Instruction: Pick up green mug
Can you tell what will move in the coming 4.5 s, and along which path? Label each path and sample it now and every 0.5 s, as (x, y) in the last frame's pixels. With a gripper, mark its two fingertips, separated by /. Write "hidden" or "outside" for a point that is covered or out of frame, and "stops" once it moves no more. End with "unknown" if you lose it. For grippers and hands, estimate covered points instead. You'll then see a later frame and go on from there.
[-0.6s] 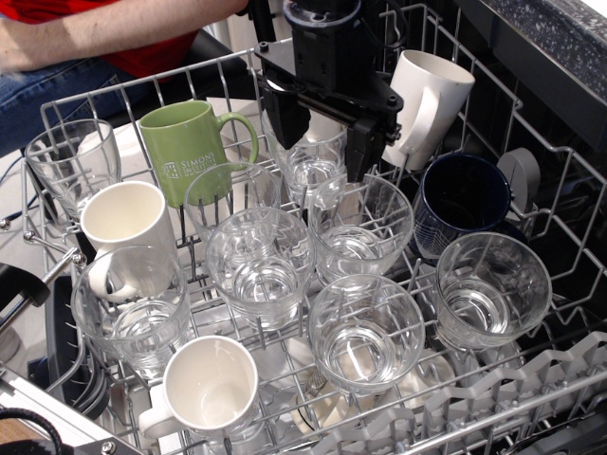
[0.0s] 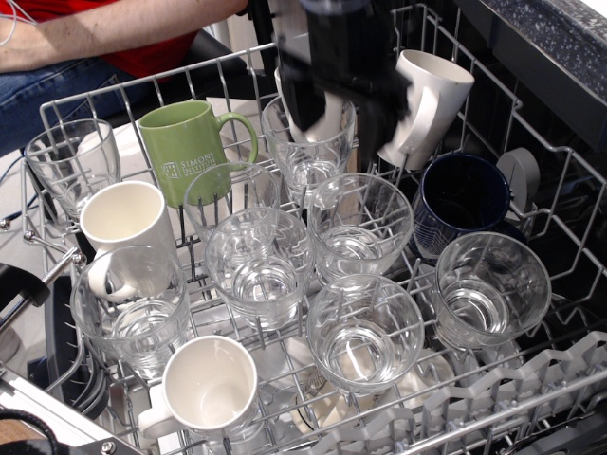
black robot gripper: (304, 131)/(366, 164) (253, 103)/(302, 132) (201, 76)/(239, 100) (175, 72)/(206, 96) (164, 93)/(193, 114) (162, 118)/(190, 143) (169, 151)/(193, 178) (187, 164)/(197, 176) (191, 156)/(197, 164) (190, 148)/(196, 155)

